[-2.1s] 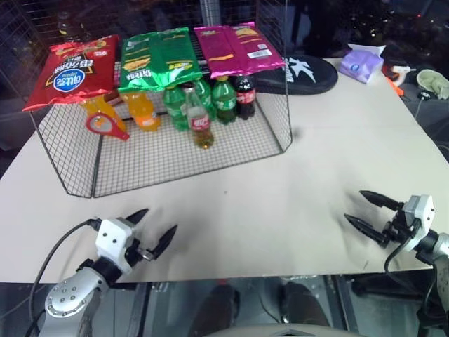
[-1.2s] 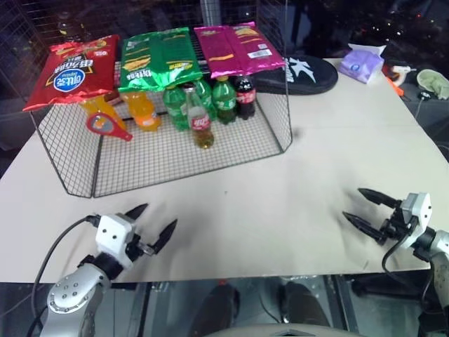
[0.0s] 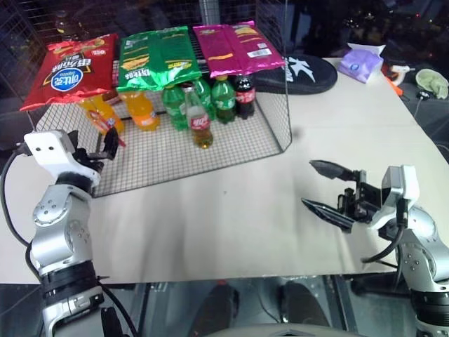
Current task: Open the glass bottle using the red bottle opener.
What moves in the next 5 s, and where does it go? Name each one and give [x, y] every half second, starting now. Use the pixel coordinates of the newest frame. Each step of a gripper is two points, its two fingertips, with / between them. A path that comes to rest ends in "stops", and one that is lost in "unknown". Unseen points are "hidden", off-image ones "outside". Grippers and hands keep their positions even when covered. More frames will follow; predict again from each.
red bottle opener: [105, 127] [108, 126] [99, 127] [92, 128] [81, 128] [76, 124] [85, 117] [95, 122] [102, 122] [104, 123] [107, 121]
left gripper: [76, 130]/[114, 126] [93, 122]/[128, 123] [93, 115]/[119, 115] [93, 113]/[105, 113] [82, 112]/[87, 112] [70, 112]/[80, 111] [69, 110]/[90, 110] [83, 119]/[102, 119] [83, 128]/[123, 130] [91, 121]/[126, 122] [103, 116]/[130, 116]

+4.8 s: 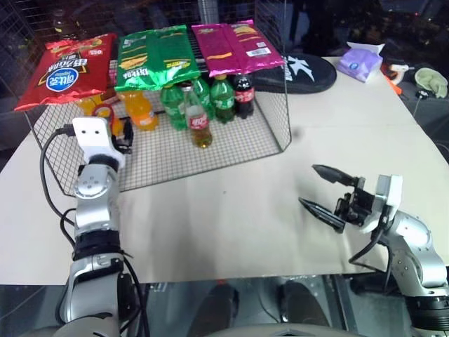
red bottle opener: [105, 122] [111, 120] [117, 117] [134, 119] [195, 132] [238, 144] [248, 152] [265, 148] [291, 139] [317, 130] [323, 132]
left gripper: [98, 116]/[128, 117] [111, 115]/[132, 115] [124, 114]/[135, 114] [145, 118]/[150, 117] [207, 130]/[212, 129] [252, 143]/[257, 142] [260, 153]/[266, 152] [243, 145]/[254, 146] [212, 129]/[232, 133] [182, 113]/[211, 119] [177, 111]/[209, 118]
right gripper: [298, 197]/[311, 166] [298, 200]/[312, 169] [298, 203]/[312, 172] [293, 202]/[307, 173] [271, 193]/[283, 172] [253, 187]/[263, 172] [249, 181]/[258, 171] [264, 171]/[269, 167] [287, 160]/[292, 157] [309, 149]/[315, 147] [315, 149]/[320, 147]

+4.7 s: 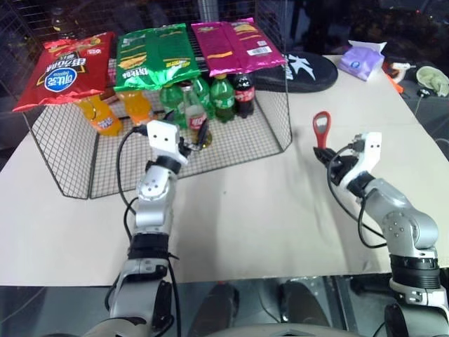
red bottle opener: [322, 131] [324, 133] [326, 135] [302, 134] [269, 139] [264, 141] [265, 139] [261, 137] [246, 140] [238, 143] [233, 146]
glass bottle: [197, 118] [197, 117] [197, 116] [208, 139] [222, 164] [226, 167] [226, 169] [227, 168] [229, 169] [228, 170] [226, 172]
bottle cap: [186, 84] [186, 84] [187, 84] [199, 108] [214, 133] [220, 138] [222, 141] [222, 140] [224, 142] [223, 144] [220, 147]
left gripper: [174, 110]/[208, 118] [179, 112]/[210, 118] [184, 114]/[212, 118] [195, 136]/[226, 141] [209, 161]/[241, 166] [215, 149]/[248, 158] [217, 137]/[251, 148] [219, 138]/[246, 143] [221, 138]/[247, 143] [222, 141]/[246, 148] [218, 144]/[243, 151]
right gripper: [314, 148]/[319, 146] [315, 150]/[321, 148] [317, 152]/[323, 150] [299, 148]/[305, 145] [274, 150]/[279, 144] [269, 151]/[274, 145] [269, 149]/[275, 143] [267, 147]/[272, 141] [258, 146]/[260, 139] [253, 147]/[254, 138] [247, 151]/[248, 142]

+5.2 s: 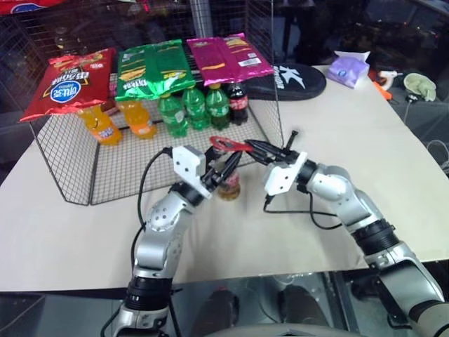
red bottle opener: [230, 145] [241, 129] [241, 128] [243, 128] [244, 130] [240, 134] [234, 139] stops
left gripper: [217, 145]/[242, 150] [230, 138]/[246, 147] [222, 144]/[252, 157] [217, 148]/[255, 164] [219, 149]/[248, 160] [221, 149]/[246, 159] stops
right gripper: [244, 149]/[245, 140] [255, 136]/[256, 126] [256, 135]/[256, 125] [256, 135]/[257, 124] [257, 137]/[258, 127] [253, 141]/[254, 131] [247, 146]/[248, 136] [243, 149]/[243, 139] [246, 149]/[246, 139] [247, 148]/[246, 138] [247, 144]/[246, 134]

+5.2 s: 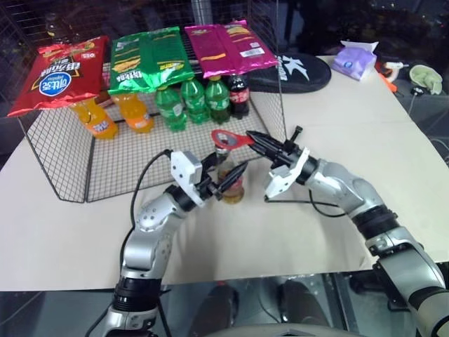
red bottle opener: [232, 140] [236, 147] [235, 147] [234, 145] [227, 147] [230, 146] [229, 135] [227, 118] [267, 90] [273, 93] [281, 95]
glass bottle: [229, 175] [229, 175] [229, 175] [230, 174] [236, 173] [237, 172] [237, 172] [238, 172] [242, 169] [249, 166] [248, 166]
left gripper: [224, 151]/[248, 161] [224, 151]/[249, 162] [224, 151]/[249, 162] [224, 151]/[249, 161] [230, 150]/[252, 161] [232, 149]/[253, 161] [235, 148]/[254, 161] [239, 147]/[255, 162] [242, 142]/[260, 158] [244, 141]/[267, 163] [241, 144]/[265, 165]
right gripper: [247, 143]/[246, 131] [250, 152]/[250, 141] [249, 153]/[248, 143] [250, 147]/[248, 136] [248, 143]/[242, 131] [251, 141]/[244, 129] [251, 131]/[245, 118] [250, 115]/[245, 100] [281, 101]/[283, 89] [284, 105]/[287, 94] [289, 106]/[293, 98]

